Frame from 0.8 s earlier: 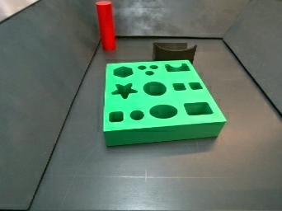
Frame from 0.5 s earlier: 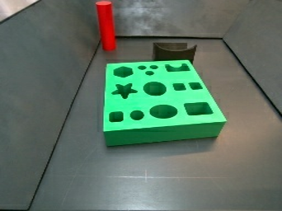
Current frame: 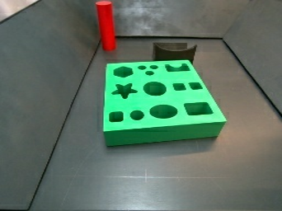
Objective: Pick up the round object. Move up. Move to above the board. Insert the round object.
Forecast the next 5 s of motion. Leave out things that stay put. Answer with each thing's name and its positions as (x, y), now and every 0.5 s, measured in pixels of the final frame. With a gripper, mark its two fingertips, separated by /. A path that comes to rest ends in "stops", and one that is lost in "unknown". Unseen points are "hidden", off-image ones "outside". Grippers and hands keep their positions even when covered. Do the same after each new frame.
red cylinder: (107, 26) (107, 26) (107, 26) (107, 26) (106, 26) (106, 26) (106, 24) (105, 18) (108, 7) (110, 0) (113, 0)
gripper: outside outside (117, 1)/(91, 0) (117, 13)/(93, 12) (112, 18)/(98, 18) (111, 18)/(100, 18) (111, 16)/(100, 16) (111, 9)/(100, 9) outside outside outside

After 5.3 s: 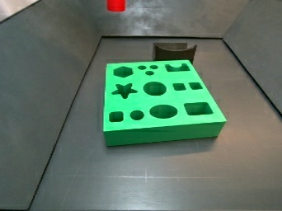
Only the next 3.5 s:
red cylinder: (115, 0) (118, 0) (126, 0) (131, 0) (144, 16) (156, 31) (163, 45) (161, 53)
gripper: outside outside outside outside outside (173, 4)/(150, 3) (174, 39)/(154, 38) (169, 47)/(149, 45)

